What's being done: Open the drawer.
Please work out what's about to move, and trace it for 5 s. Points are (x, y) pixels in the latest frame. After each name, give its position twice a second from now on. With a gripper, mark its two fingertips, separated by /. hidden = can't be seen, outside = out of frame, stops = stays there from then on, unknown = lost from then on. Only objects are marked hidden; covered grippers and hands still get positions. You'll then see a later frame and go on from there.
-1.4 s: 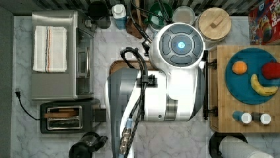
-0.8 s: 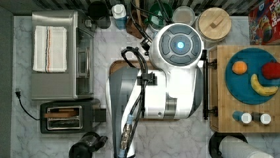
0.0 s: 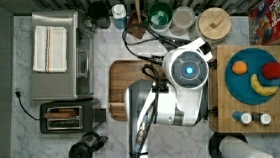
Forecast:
wooden drawer with black handle: (238, 89) (238, 89) (238, 89) (238, 89) (238, 89) (238, 89) (238, 89) (238, 89) (231, 89) (221, 89) (212, 89)
gripper: (185, 64)/(162, 59) (206, 73)/(184, 71) (222, 73)/(200, 69) (221, 74)/(200, 71) (215, 74)/(195, 72) (211, 82)/(193, 79) (211, 85)/(193, 81) (210, 86)/(192, 82) (208, 88)/(190, 85) (193, 85)/(175, 84) (178, 82)/(160, 82)

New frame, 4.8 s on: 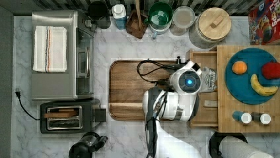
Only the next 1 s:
wooden drawer with black handle: (216, 89) (207, 89) (200, 89)
gripper: (182, 83)/(165, 82) (173, 82)/(155, 80) (166, 82)/(149, 78)

